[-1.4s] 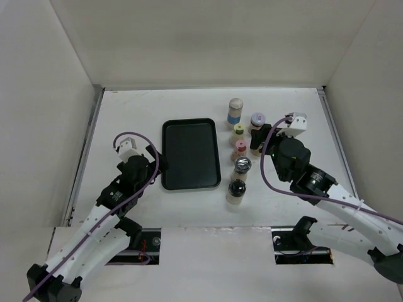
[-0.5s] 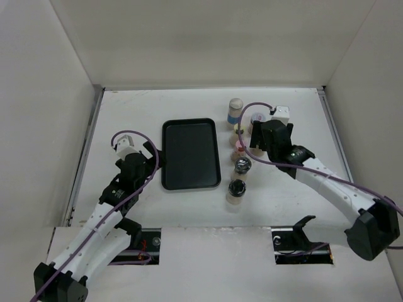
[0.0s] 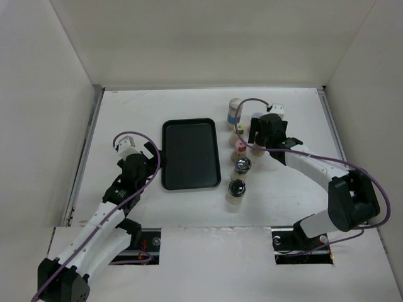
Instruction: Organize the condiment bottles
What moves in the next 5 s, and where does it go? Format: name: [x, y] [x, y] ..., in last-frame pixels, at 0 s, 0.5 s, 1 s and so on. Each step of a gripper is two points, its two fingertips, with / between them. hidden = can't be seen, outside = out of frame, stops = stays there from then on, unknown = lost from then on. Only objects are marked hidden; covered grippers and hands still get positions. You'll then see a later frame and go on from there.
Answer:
black-capped brown spice bottle: [258, 144] [250, 130] [242, 116] [226, 101] [198, 115] [178, 125] [174, 126] stops
short jar with white lid: [256, 124] [256, 124] [256, 124] [256, 124] [256, 124] [256, 124] [256, 124] [256, 124] [256, 124] [257, 123] [264, 118]
robot's right gripper: [253, 135]/[272, 137] [254, 133]/[269, 135] [259, 125]/[274, 127] [221, 86]/[237, 86] [175, 114]/[188, 110] [168, 119]/[181, 114] [162, 123]/[179, 117] [233, 96]/[242, 96] [250, 116]/[267, 118] [251, 116]/[265, 117] [255, 117]/[269, 119]

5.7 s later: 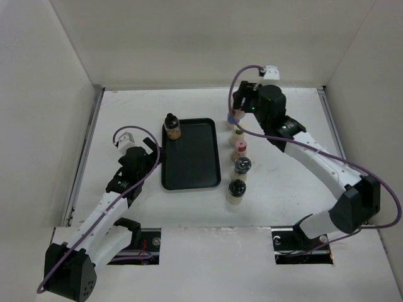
short jar with white lid: [240, 108] [209, 123] [202, 127] [201, 126] [201, 126] [201, 126] [201, 126] [201, 126] hidden [201, 126] [201, 126]
tall bottle with blue label: [234, 113] [234, 113] [234, 113] [234, 113] [234, 113] [234, 107] [235, 94] [200, 115] [180, 141] [174, 142] [174, 143]
robot's left gripper: [146, 161]/[163, 149] [143, 161]/[160, 149] [144, 163]/[162, 151] [144, 162]/[161, 150] [147, 164]/[164, 152] [147, 165]/[164, 153] [147, 160]/[164, 148] [143, 160]/[160, 147] [140, 170]/[156, 157] [141, 173]/[157, 160] [141, 174]/[157, 162]
robot's right gripper: [234, 93]/[250, 94] [195, 114]/[209, 112] [194, 119]/[207, 116] [195, 107]/[211, 104] [231, 89]/[251, 90] [229, 104]/[242, 104] [234, 91]/[248, 92] [193, 101]/[209, 96] [168, 138]/[181, 132] [164, 134]/[177, 129] [163, 133]/[182, 126]

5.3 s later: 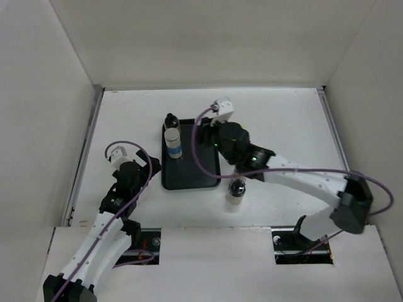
grinder with clear grey cap: [241, 170] [241, 170] [241, 169] [239, 166] [202, 162] [180, 159] [174, 158] stops
robot's right gripper: [195, 126]/[202, 124] [235, 155]/[256, 152] [233, 163]/[251, 160] [231, 157]/[247, 153] [195, 150]/[211, 145] [169, 153]/[183, 147] [163, 150]/[179, 143] [167, 150]/[185, 143] [213, 157]/[224, 154] [227, 191]/[247, 181] [227, 193]/[246, 184]

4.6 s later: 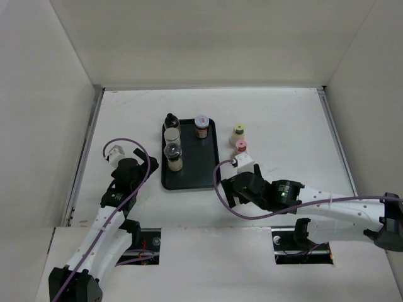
pale bottle with glossy black cap: [236, 192] [236, 192] [229, 184] [191, 173] [177, 174] stops
pink-capped bottle: [239, 151] [239, 151] [239, 151] [239, 151] [239, 151] [239, 151] [239, 151] [239, 151] [234, 147] [213, 146] [200, 147]
robot's right gripper: [226, 194]/[247, 184] [227, 191]/[244, 184] [221, 181]/[237, 174] [180, 165]/[195, 158] [168, 171]/[182, 164] [165, 172]/[184, 163] [211, 148]/[218, 147] [232, 145]/[250, 143] [236, 143]/[247, 142] [204, 132]/[216, 130] [194, 141]/[205, 138]

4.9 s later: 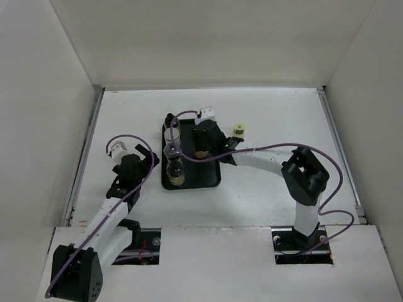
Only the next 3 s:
pink-capped bottle: [201, 147] [196, 147] [195, 147] [195, 147] [195, 147] [193, 147] [191, 148]
yellow-capped bottle: [237, 135] [237, 135] [237, 135] [237, 135] [236, 135] [208, 140] [207, 146]
robot's right gripper: [196, 141]/[206, 138] [186, 143]/[202, 137] [230, 125]/[247, 125] [231, 129]/[246, 128] [230, 128]/[241, 127] [202, 134]/[213, 131] [197, 141]/[214, 136]

